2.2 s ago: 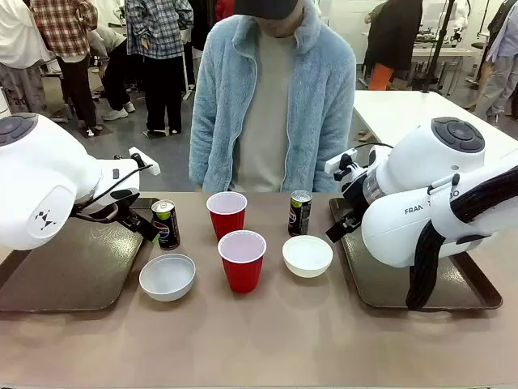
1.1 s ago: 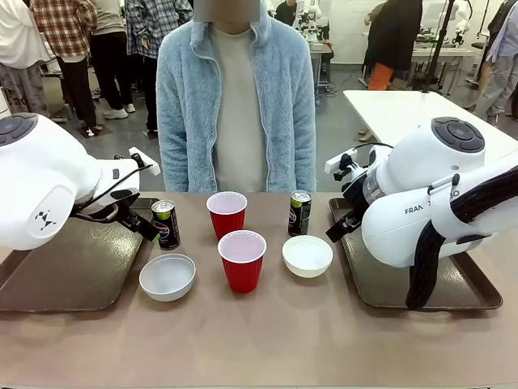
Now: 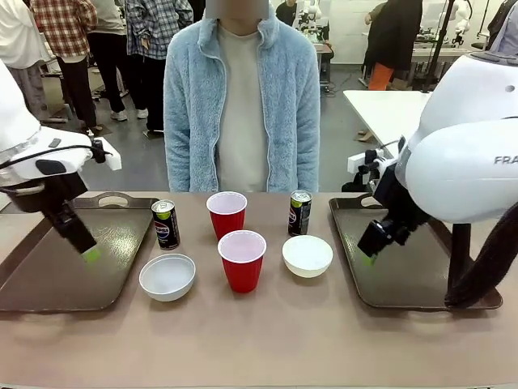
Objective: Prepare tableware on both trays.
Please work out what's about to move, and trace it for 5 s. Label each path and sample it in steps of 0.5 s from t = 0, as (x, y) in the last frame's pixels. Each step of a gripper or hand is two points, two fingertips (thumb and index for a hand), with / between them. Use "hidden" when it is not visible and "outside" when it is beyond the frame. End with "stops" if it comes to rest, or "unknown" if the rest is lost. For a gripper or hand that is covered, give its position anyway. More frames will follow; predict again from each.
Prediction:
red plastic cup: (227, 216) (227, 216) (227, 216) (227, 216) (227, 216) (227, 216) (227, 216) (227, 216) (227, 216) (231, 168) (237, 105)
human hand on the left: outside outside outside outside outside outside (202, 174)/(198, 181) (213, 189)/(203, 202) (231, 212)/(212, 237) (237, 168)/(224, 192) (235, 127)/(245, 133)
robot's left gripper: (96, 256)/(75, 232) (89, 265)/(67, 240) (66, 257)/(51, 249) (18, 243)/(6, 255) outside outside stops
robot's right gripper: (396, 239)/(365, 257) (403, 250)/(370, 266) (421, 250)/(400, 243) (458, 246)/(449, 224) (483, 253)/(477, 227) (484, 250)/(479, 224) (485, 251)/(479, 224) (485, 251)/(479, 224) (484, 251)/(479, 224) (460, 226)/(436, 205) (377, 245)/(339, 237)

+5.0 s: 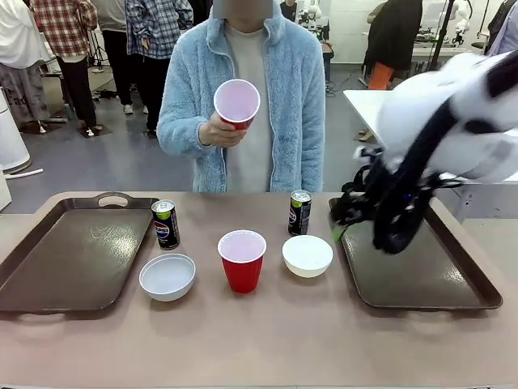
red plastic cup: (237, 105) (147, 159) (57, 213) stops
black Pepsi can: (299, 213) (299, 213) (299, 213) (299, 213) (299, 213) (299, 213) (299, 213) (299, 213) (321, 203) (366, 201) (397, 212)
white bowl: (308, 256) (308, 256) (308, 256) (308, 256) (304, 256) (300, 256) (318, 236) (363, 214) (395, 223) (417, 245) (444, 251)
human hand on the left: (235, 127)/(245, 133) (158, 175)/(152, 175) (82, 222)/(58, 217) (101, 195)/(89, 188) outside outside outside outside outside outside outside
human hand on the right: outside outside outside outside outside outside outside (290, 188)/(308, 197) (307, 195)/(330, 200) (352, 197)/(377, 202) (383, 211)/(413, 212)
robot's right gripper: (377, 245)/(339, 237) (354, 248)/(316, 245) (354, 248)/(317, 245) (339, 253)/(309, 255) (325, 254)/(312, 255) (321, 253)/(321, 253) (330, 243)/(329, 243) (388, 212)/(386, 212) (433, 218)/(431, 217) (438, 239)/(437, 238) (480, 246)/(477, 246)

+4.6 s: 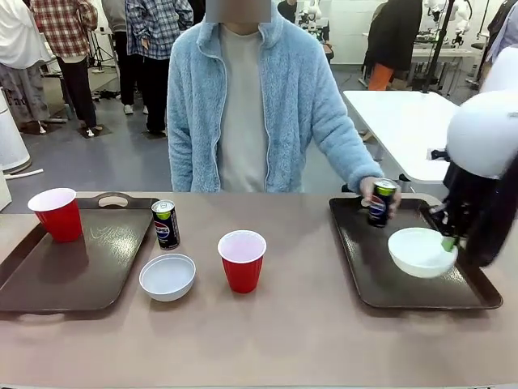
black Pepsi can: (381, 203) (401, 214) stops
white bowl: (422, 252) (449, 250) (422, 247) (399, 243) (391, 248) (391, 253) stops
human hand on the left: outside outside outside outside outside outside outside (179, 186)/(173, 192) (182, 191)/(160, 207) (181, 215)/(155, 226) (179, 218)/(160, 229)
human hand on the right: (366, 201)/(393, 207) (387, 213)/(418, 214) outside outside outside outside outside outside outside outside outside
robot's right gripper: (448, 245)/(446, 245) (481, 247)/(478, 247) (459, 243)/(457, 243) (419, 245)/(417, 245) (417, 249)/(412, 248) (422, 255)/(404, 252) (440, 229)/(400, 227) (447, 224)/(403, 221) (447, 225)/(402, 223) (446, 225)/(402, 222) (496, 200)/(463, 174)

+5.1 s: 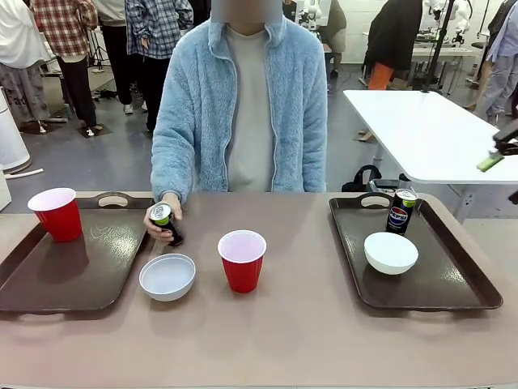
black Pepsi can: (166, 224) (227, 162) (252, 111) (178, 166) (105, 221) (66, 239) stops
human hand on the left: (179, 218)/(160, 230) (232, 145)/(242, 169) (253, 95)/(265, 120) (187, 156)/(178, 172) (121, 217)/(91, 224) (74, 241)/(47, 238) (114, 216)/(100, 210) (177, 193)/(172, 197) outside outside outside
robot's left gripper: outside (4, 209)/outside (60, 203)/(29, 205) (84, 196)/(51, 194) (68, 220)/(39, 210) (1, 265)/outside (8, 265)/outside (71, 257)/(46, 240) (131, 246)/(102, 232) (131, 248)/(102, 234) (142, 253)/(117, 235)
robot's right gripper: (511, 201)/(480, 171) outside outside outside stops

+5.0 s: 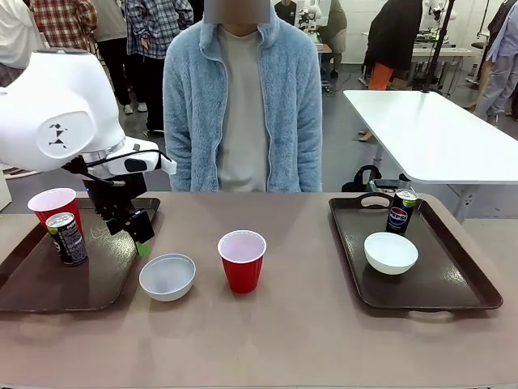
red plastic cup: (242, 259) (242, 259) (241, 259) (238, 258) (248, 175) (254, 122) (326, 172) (360, 204) (363, 208) stops
light grey bowl: (168, 277) (168, 277) (168, 277) (168, 277) (163, 277) (142, 251) (109, 248) (88, 247) (91, 257) (96, 264) (96, 265)
human hand on the right: outside outside (269, 198)/(277, 204) (247, 227)/(263, 245) (249, 172)/(263, 198) (250, 123)/(259, 141) (313, 165)/(337, 180) (340, 198)/(368, 201) outside outside outside
robot's left gripper: (142, 253)/(117, 235) (159, 264)/(138, 243) (157, 274)/(149, 268) (153, 272)/(150, 270) (148, 268)/(147, 268) (131, 246)/(129, 245) (91, 240)/(90, 240) (65, 243)/(63, 242) (74, 254)/(72, 254) (81, 263)/(65, 260) (78, 260)/(42, 253)

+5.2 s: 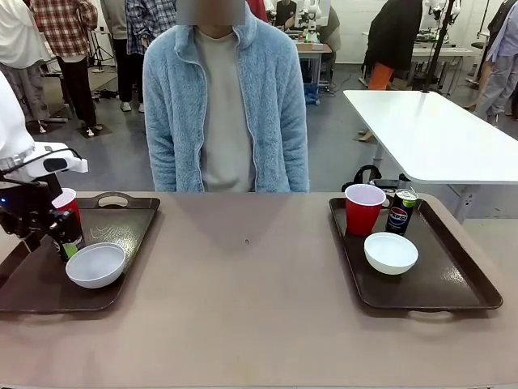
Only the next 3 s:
robot's left gripper: (71, 254)/(33, 249) (66, 232)/(23, 231) (67, 240)/(24, 238) (59, 226)/(23, 232) (32, 203)/(15, 230) outside outside

